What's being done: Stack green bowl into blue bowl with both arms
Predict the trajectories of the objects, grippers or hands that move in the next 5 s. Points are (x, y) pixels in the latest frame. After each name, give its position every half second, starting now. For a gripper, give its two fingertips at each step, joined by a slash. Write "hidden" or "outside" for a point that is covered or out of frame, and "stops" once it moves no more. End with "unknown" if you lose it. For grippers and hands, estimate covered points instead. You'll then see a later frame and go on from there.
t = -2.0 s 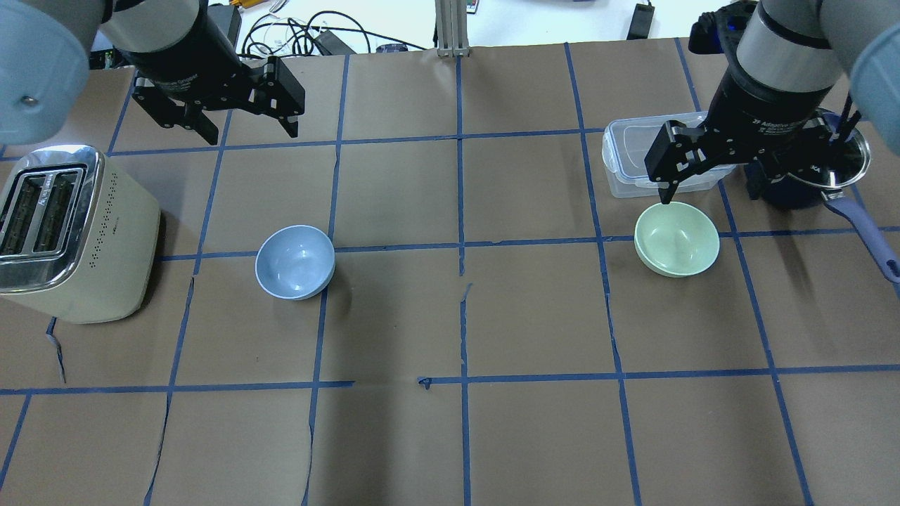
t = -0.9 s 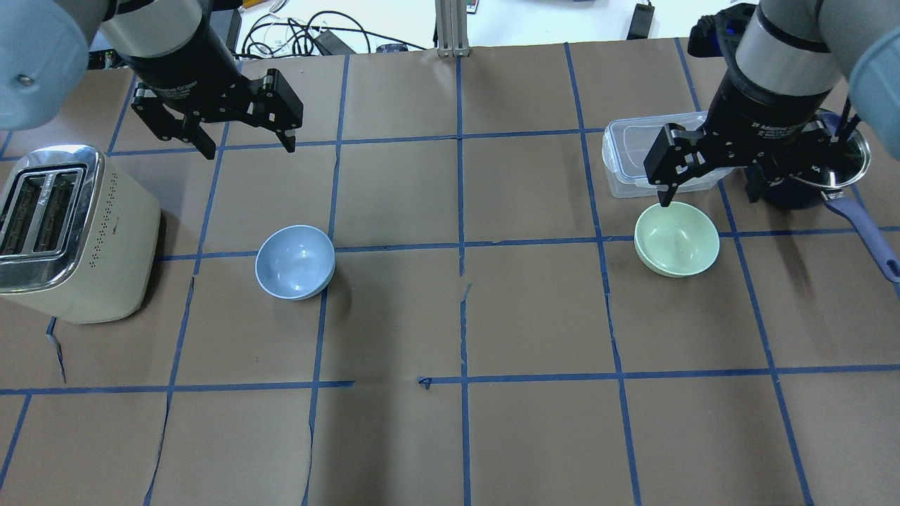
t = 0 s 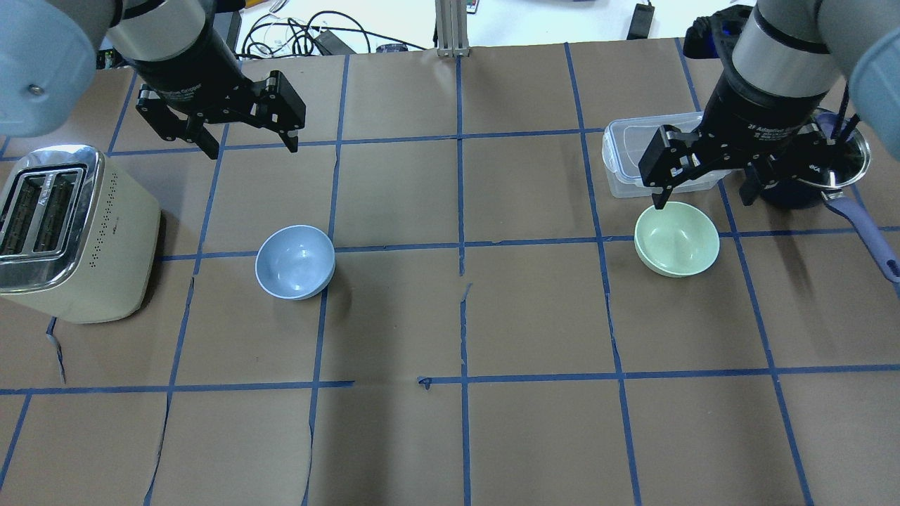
blue bowl: (295, 263) (295, 263) (295, 263) (295, 263) (295, 263) (295, 263) (295, 263) (296, 262) (306, 258) (357, 232) (441, 238)
robot's left gripper: (217, 155)/(290, 149) (217, 154)/(290, 147) (217, 165)/(289, 158) (215, 160)/(287, 154) (210, 162)/(280, 158) (191, 198)/(252, 194) (228, 240)/(280, 235) (242, 258)/(288, 254) (276, 258)/(285, 257) (325, 245)/(327, 244) (413, 253)/(415, 253)
robot's right gripper: (659, 203)/(739, 200) (650, 207)/(729, 205) (650, 208)/(729, 206) (651, 208)/(730, 205) (651, 208)/(731, 206) (646, 185)/(722, 183) (637, 174)/(704, 170) (627, 185)/(684, 180) (623, 218)/(677, 214) (621, 240)/(673, 237) (631, 246)/(658, 244)

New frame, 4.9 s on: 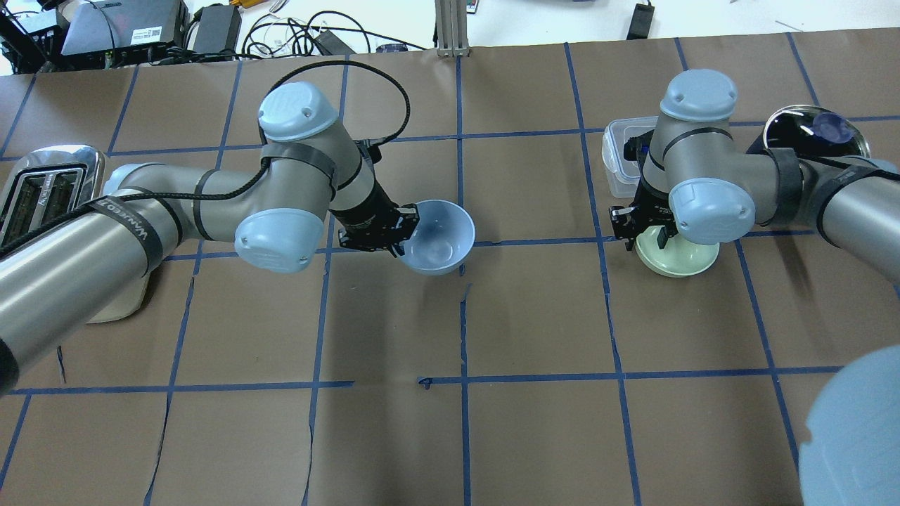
blue bowl: (435, 236) (467, 243) (470, 251) (467, 259) stops
green bowl: (676, 239) (686, 235) (688, 218) (689, 197) (645, 197) (593, 200) (542, 221) (488, 231) (468, 240) (463, 252) (465, 255)
robot's left gripper: (401, 251)/(403, 250) (438, 257)/(441, 256) (439, 264)/(442, 264) (431, 259)/(442, 256) (389, 224)/(432, 213) (286, 188)/(343, 188) (212, 158)/(274, 162) (216, 146)/(279, 148) stops
robot's right gripper: (628, 245)/(662, 243) (645, 241)/(647, 241) (652, 224)/(655, 224) (646, 198)/(648, 198) (608, 184)/(611, 184) (550, 194)/(552, 194) (499, 216)/(502, 216) (448, 225)/(450, 225) (427, 230)/(429, 230) (425, 245)/(427, 245) (416, 234)/(445, 240)

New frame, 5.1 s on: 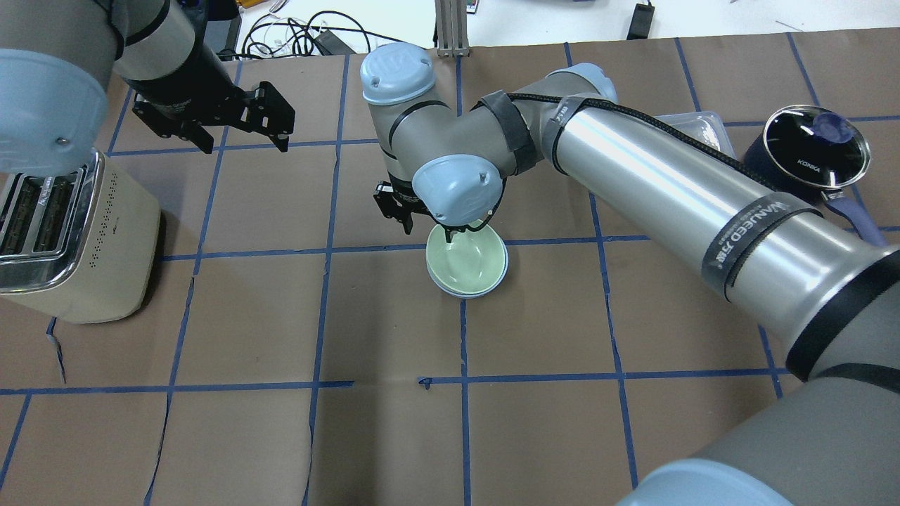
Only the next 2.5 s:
robot's right gripper: (417, 230)/(450, 237) (481, 165)/(536, 175) (562, 146)/(626, 147) (628, 158)/(700, 156) (635, 162)/(708, 161) (636, 164)/(709, 163)

